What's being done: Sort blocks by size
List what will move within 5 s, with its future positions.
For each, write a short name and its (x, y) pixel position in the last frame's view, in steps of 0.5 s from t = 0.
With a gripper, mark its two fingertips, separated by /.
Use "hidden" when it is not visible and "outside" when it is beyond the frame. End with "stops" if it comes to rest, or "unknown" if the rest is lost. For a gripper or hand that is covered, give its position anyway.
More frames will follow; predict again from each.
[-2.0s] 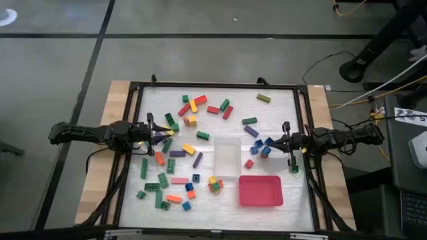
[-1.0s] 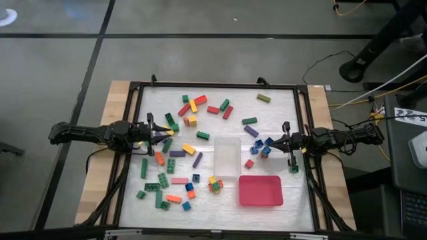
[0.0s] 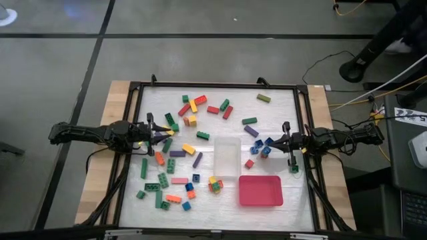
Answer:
robot's right gripper: (268, 144)/(268, 144) (268, 137)/(268, 136) (272, 139)/(272, 131) (266, 144)/(267, 136) (263, 150)/(266, 143) (263, 154)/(267, 147) stops

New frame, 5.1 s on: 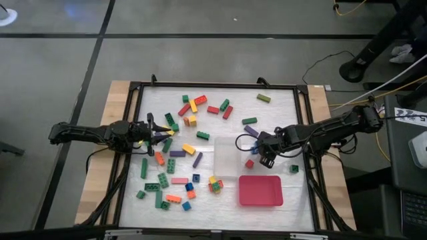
small blue block: hidden (261, 161) (264, 182) (262, 191) (261, 200) stops
small green block: hidden hidden (265, 153) hidden hidden hidden hidden hidden hidden hidden (261, 162)
robot's right gripper: (264, 152)/(267, 147) (258, 165)/(258, 160) (262, 188)/(261, 181) (265, 192)/(262, 183) (265, 162)/(267, 155) (262, 152)/(266, 146) (262, 153)/(267, 148) (263, 153)/(268, 148) (264, 154)/(268, 149) (265, 158)/(267, 154) (260, 171)/(261, 167)

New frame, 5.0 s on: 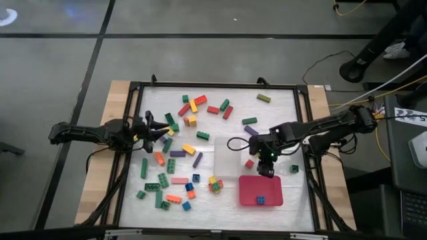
small blue block: (261, 200) (266, 199) (270, 197) stops
small green block: (261, 162) (254, 176) (247, 189) (244, 195) stops
long yellow block: (189, 149) (189, 149) (189, 149) (189, 149) (189, 149) (189, 149) (189, 149) (189, 149) (189, 149) (191, 148) (202, 144)
robot's left gripper: (169, 126)/(169, 130) (169, 124)/(169, 128) (174, 117)/(175, 121) (184, 112)/(185, 116) (187, 113)/(188, 117) (188, 116)/(188, 120) (188, 136)/(188, 140) (190, 137)/(191, 144) (194, 147)/(192, 155) (194, 146)/(192, 152) (206, 143)/(205, 147)
robot's right gripper: (260, 171)/(261, 167) (264, 195)/(261, 186) (262, 188)/(260, 177) (261, 173)/(259, 162) (259, 166)/(256, 155) (258, 166)/(256, 155) (258, 166)/(255, 155) (257, 166)/(254, 155) (257, 166)/(254, 155) (258, 166)/(255, 155) (264, 154)/(262, 142)

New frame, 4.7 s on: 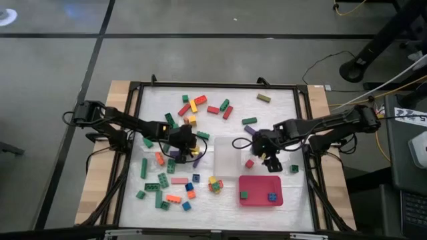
long yellow block: (193, 147) (207, 141) (224, 145) (228, 153) stops
robot's left gripper: (196, 146)/(196, 151) (214, 139)/(214, 145) (227, 144)/(227, 150) (229, 144)/(228, 152) (229, 144)/(228, 152) (229, 144)/(228, 152) (229, 140)/(229, 148) (214, 136)/(214, 144) (201, 149)/(202, 156) (197, 155)/(199, 162) (196, 155)/(198, 162)
robot's right gripper: (262, 164)/(260, 153) (262, 147)/(262, 135) (267, 142)/(269, 131) (267, 145)/(271, 135) (268, 145)/(271, 136) (267, 143)/(269, 138) (262, 142)/(263, 137) (256, 160)/(255, 154) (263, 184)/(261, 178) (266, 189)/(264, 182) (266, 189)/(264, 182)

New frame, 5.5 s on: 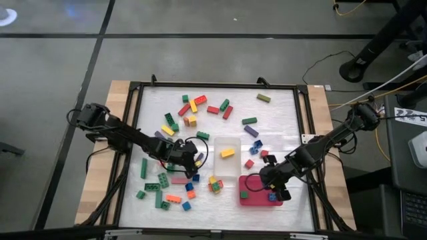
long purple block: (197, 160) (197, 160) (198, 160) (200, 162) (203, 163) (213, 157) (223, 152) (224, 153) (227, 163) (229, 167) (229, 167)
robot's left gripper: (195, 157)/(198, 163) (196, 156)/(199, 162) (197, 158)/(200, 164) (199, 161)/(200, 162) (204, 163)/(205, 164) (220, 156)/(221, 158) (223, 151)/(224, 153) (223, 148)/(224, 151) (223, 144)/(225, 150) (218, 147)/(220, 154) (203, 144)/(205, 152)
robot's right gripper: (266, 189)/(263, 181) (266, 192)/(262, 180) (268, 194)/(264, 182) (273, 172)/(271, 160) (269, 151)/(268, 139) (257, 131)/(259, 121) (251, 129)/(255, 120) (251, 131)/(256, 123) (251, 133)/(256, 125) (251, 133)/(253, 129) (247, 131)/(249, 127)

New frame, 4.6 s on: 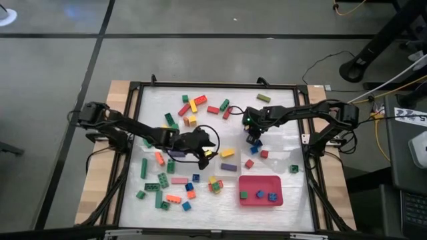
long purple block: hidden (245, 129) (231, 148) (230, 147) (229, 148) (228, 158) stops
long green block: hidden (203, 135) (203, 135) (203, 135) (203, 135) (203, 135) (206, 137) (211, 139) (221, 147) (225, 160) (224, 166)
robot's left gripper: (215, 147)/(217, 154) (203, 142)/(204, 150) (203, 130)/(204, 138) (203, 129)/(204, 137) (204, 132)/(204, 139) (204, 132)/(204, 139) (205, 137)/(206, 140) (212, 139)/(213, 141) (227, 147)/(228, 150) (227, 150)/(228, 157) (227, 149)/(229, 157)
robot's right gripper: (252, 133)/(253, 130) (245, 133)/(246, 129) (232, 151)/(232, 146) (230, 148)/(230, 143) (228, 150)/(228, 142) (231, 151)/(232, 142) (261, 151)/(260, 141) (267, 151)/(266, 141) (266, 153)/(268, 144) (265, 156)/(266, 147) (264, 156)/(265, 147)

